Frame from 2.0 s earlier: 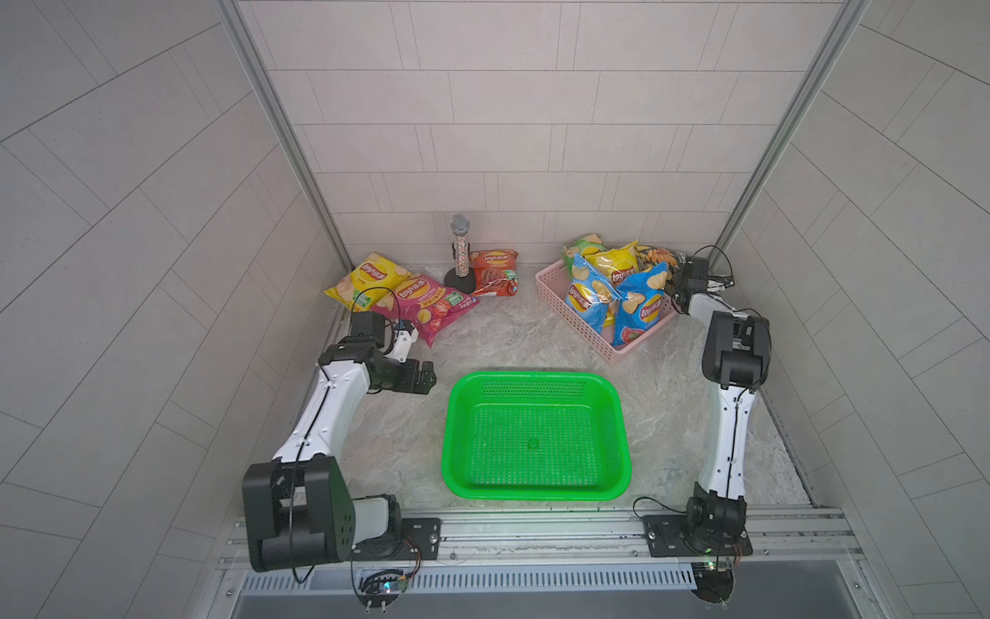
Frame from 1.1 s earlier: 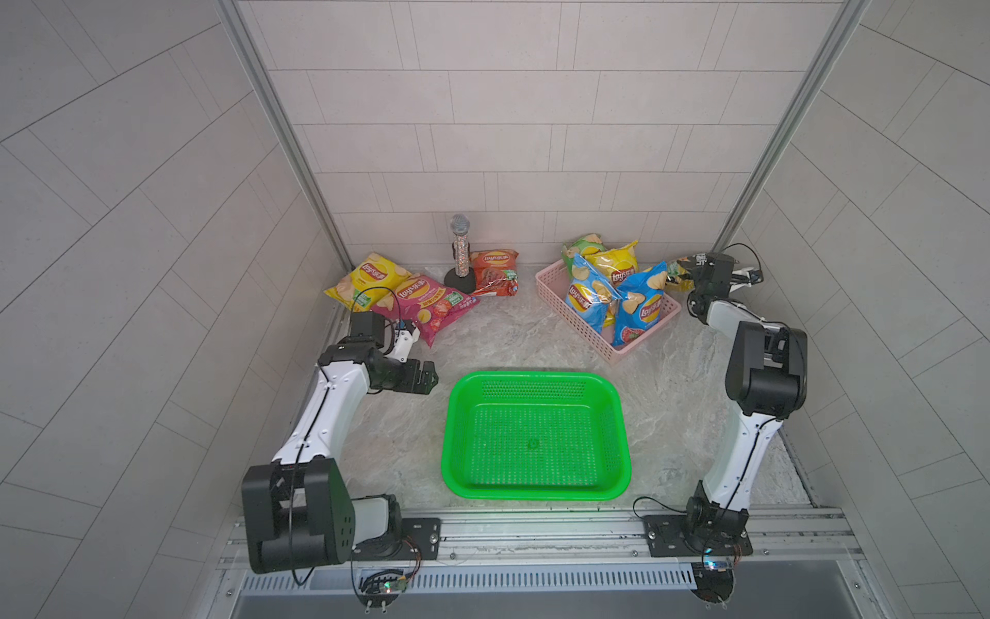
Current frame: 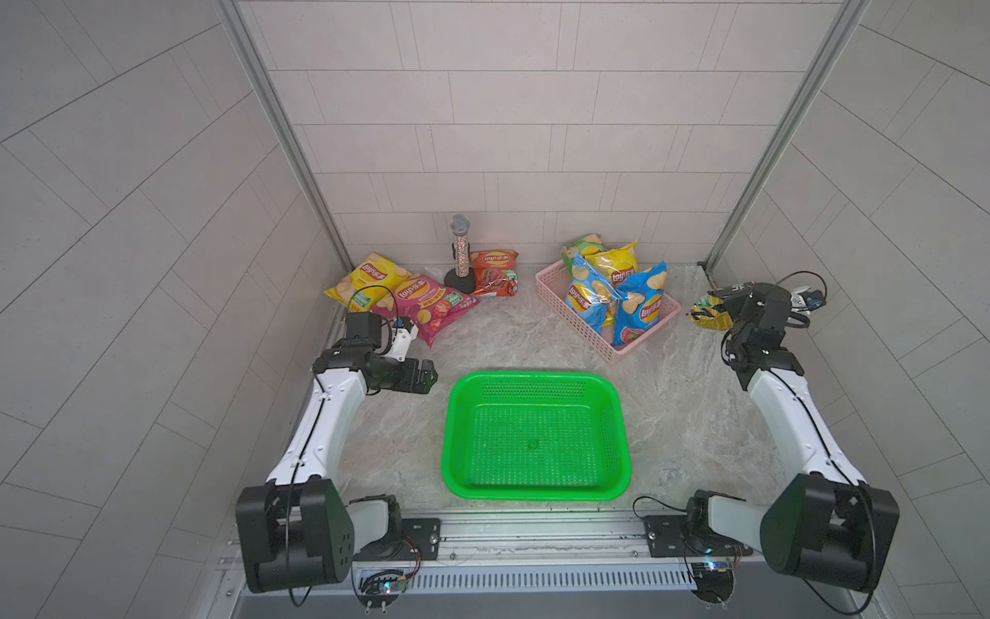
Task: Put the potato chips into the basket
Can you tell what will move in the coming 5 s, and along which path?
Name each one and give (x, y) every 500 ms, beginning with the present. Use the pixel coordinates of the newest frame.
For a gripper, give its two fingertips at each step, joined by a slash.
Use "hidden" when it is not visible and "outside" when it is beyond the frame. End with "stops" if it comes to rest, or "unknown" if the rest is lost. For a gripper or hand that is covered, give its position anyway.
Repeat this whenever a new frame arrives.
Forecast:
black chip bag: (719, 308) (718, 339) (636, 362) (532, 399) (496, 415) (500, 424) (507, 432) (509, 433) stops
left gripper: (435, 365)/(428, 390) (435, 365)/(428, 390) (435, 365)/(428, 390) (435, 365)/(428, 390) (436, 365)/(430, 390) (436, 365)/(430, 390) (436, 365)/(430, 390) (436, 365)/(430, 390) (436, 365)/(430, 390) (432, 371)/(424, 396) (416, 393)/(402, 419)
right gripper: (716, 294)/(716, 302) (715, 325)/(712, 333) (664, 351)/(661, 359) (552, 373)/(552, 381) (514, 386)/(514, 394) (523, 395)/(522, 403) (540, 390)/(537, 403) (506, 391)/(512, 412) (496, 394)/(506, 415) (509, 400)/(520, 423) (549, 427)/(562, 452)

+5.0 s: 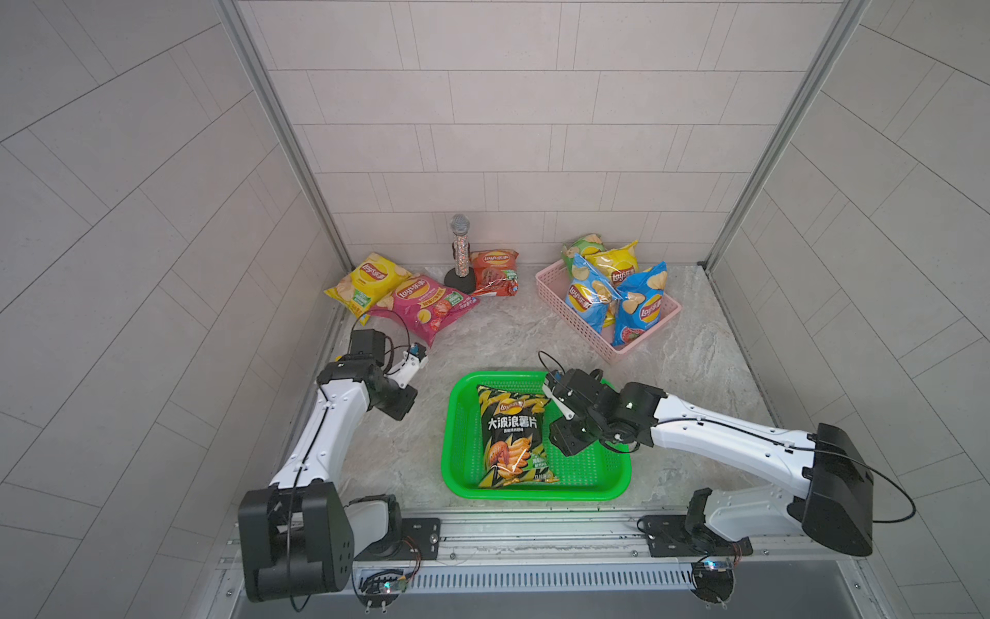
left gripper: (416, 393)/(402, 419) (436, 418)/(416, 441) (439, 419)/(419, 443) (438, 413)/(419, 437) (436, 390)/(420, 414) (447, 394)/(429, 414) (446, 384)/(430, 407) (433, 338)/(424, 364) (432, 313)/(426, 338) stops
right gripper: (549, 427)/(562, 452) (534, 438)/(549, 463) (510, 441)/(527, 464) (515, 442)/(529, 464) (520, 428)/(525, 445) (504, 426)/(511, 446) (507, 420)/(514, 441) (527, 396)/(533, 415) (543, 381)/(549, 398) (549, 380)/(555, 397) (552, 381)/(558, 398)

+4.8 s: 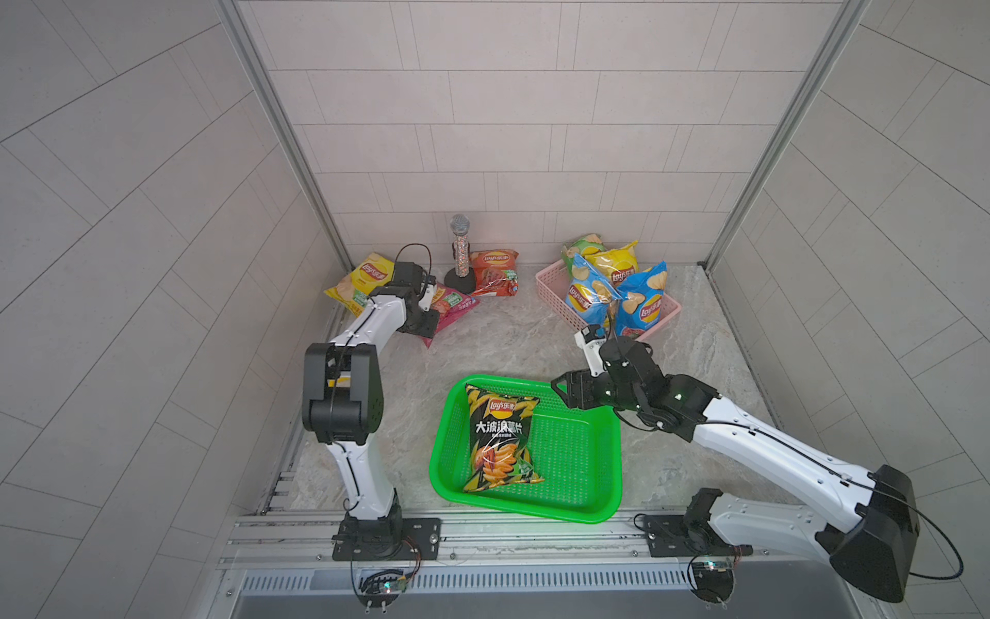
pink chip bag: (427, 306) (426, 312) (428, 325) (432, 327) (442, 328) (462, 338) (523, 379) (569, 407) (572, 425) (573, 442) (571, 457)
left gripper: (439, 314)/(432, 336) (434, 321)/(429, 335) (424, 327)/(420, 337) (419, 322)/(414, 331) (428, 320)/(422, 329) (449, 327)/(442, 335) (503, 360)/(497, 367) (546, 386)/(540, 394) (549, 401)/(543, 409) (553, 415)/(546, 425) (559, 428)/(549, 442)
right gripper: (551, 381)/(557, 398) (555, 381)/(561, 398) (552, 381)/(559, 398) (537, 389)/(549, 405) (531, 386)/(547, 382) (541, 380)/(562, 359) (611, 377)/(636, 364) (655, 376)/(683, 368) (650, 377)/(679, 369) (645, 378)/(674, 370) (640, 378)/(669, 371)

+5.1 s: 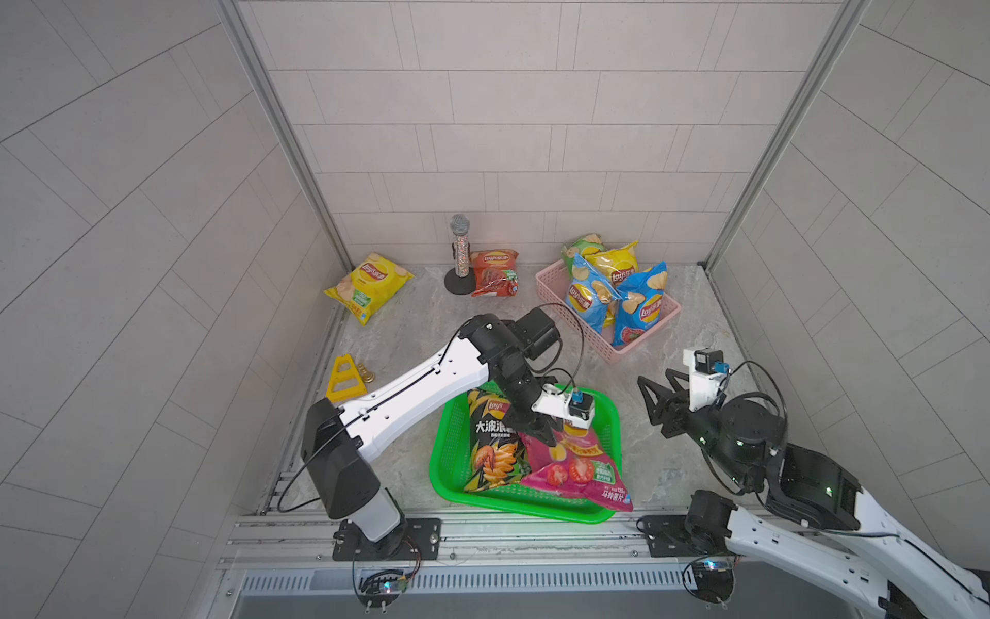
pink chip bag: (571, 460) (569, 460) (569, 460) (568, 458) (570, 449) (565, 438) (561, 435) (560, 435) (562, 437) stops
left gripper: (560, 430)/(549, 446) (523, 395)/(501, 410) (464, 367)/(450, 387) (463, 368)/(449, 389) (463, 368)/(449, 390) (463, 368)/(449, 390) (463, 368)/(449, 390) (463, 368)/(449, 390) (463, 368)/(449, 390) (463, 368)/(449, 390) (460, 379)/(445, 399)
right gripper: (639, 378)/(668, 371) (577, 407)/(591, 429) (531, 427)/(546, 447) (541, 426)/(552, 447) (556, 417)/(565, 440) (559, 419)/(566, 437) (550, 432)/(554, 446) (539, 445)/(542, 459) (525, 451)/(528, 466) (512, 445)/(518, 462) (536, 404)/(545, 428)

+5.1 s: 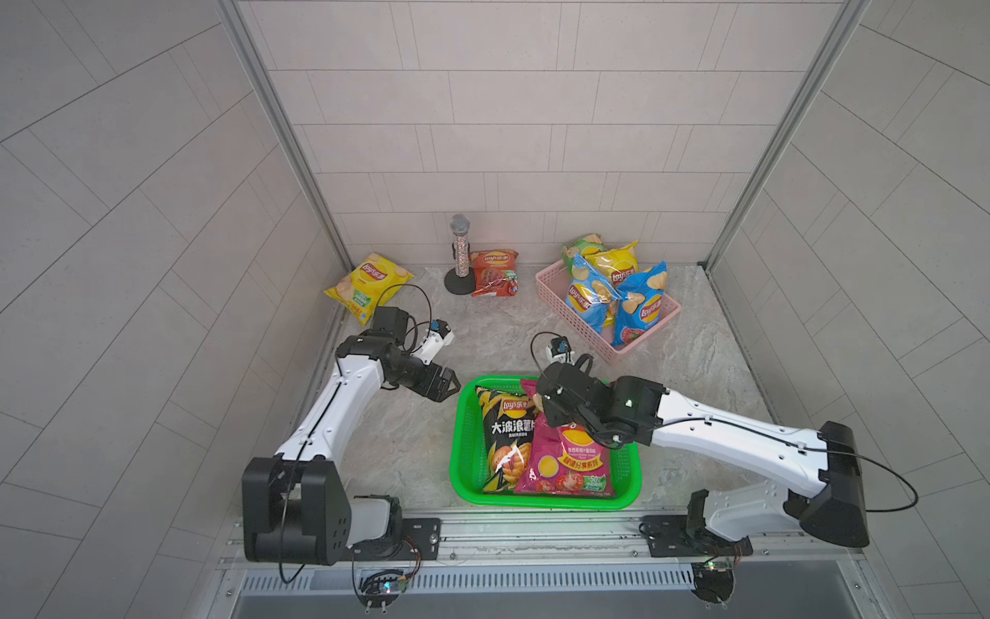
left gripper: (459, 381)/(444, 401) (463, 388)/(447, 409) (463, 388)/(447, 408) (463, 387)/(447, 407) (463, 387)/(447, 407) (458, 375)/(444, 396) (437, 351)/(426, 372) (403, 323)/(398, 343) (369, 296)/(370, 315) stops
right gripper: (540, 398)/(549, 422) (520, 398)/(529, 419) (525, 399)/(537, 421) (528, 406)/(544, 429) (530, 430)/(546, 455) (531, 416)/(548, 442) (531, 398)/(547, 424) (534, 390)/(549, 414) (538, 383)/(551, 405) stops

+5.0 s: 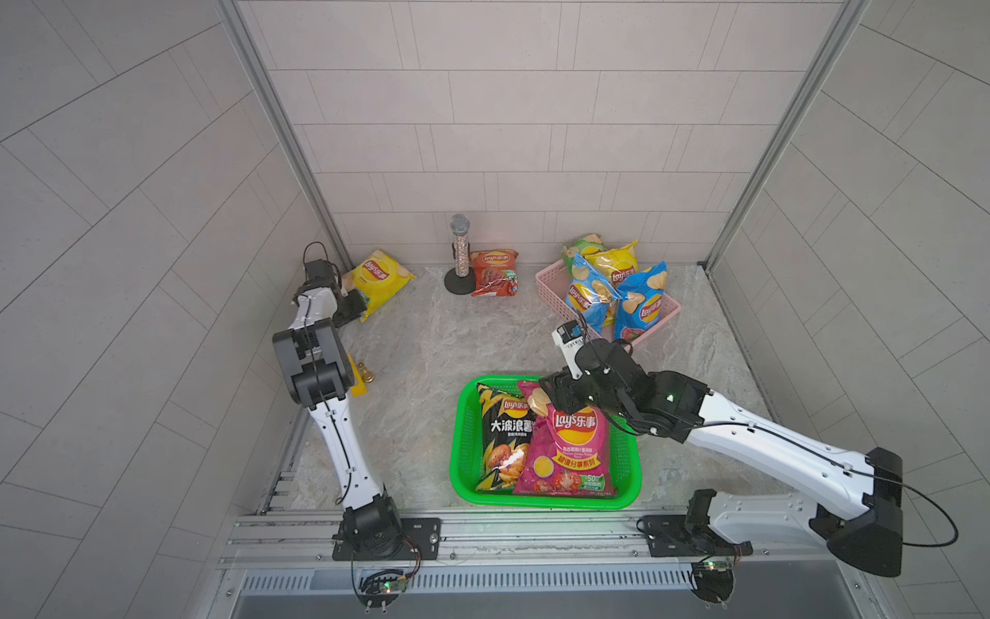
yellow chip bag: (371, 283) (371, 296) (371, 309) (371, 311) (371, 311) (374, 309) (375, 307) (370, 304) (364, 285) (387, 279) (431, 320)
left gripper: (364, 300)/(365, 309) (359, 286)/(361, 300) (355, 272)/(357, 290) (359, 274)/(362, 292) (354, 303)/(357, 321) (356, 314)/(358, 329) (357, 319)/(359, 331) (356, 313)/(358, 322) (360, 287)/(361, 294) (385, 280)/(385, 288) (427, 314)/(426, 322)

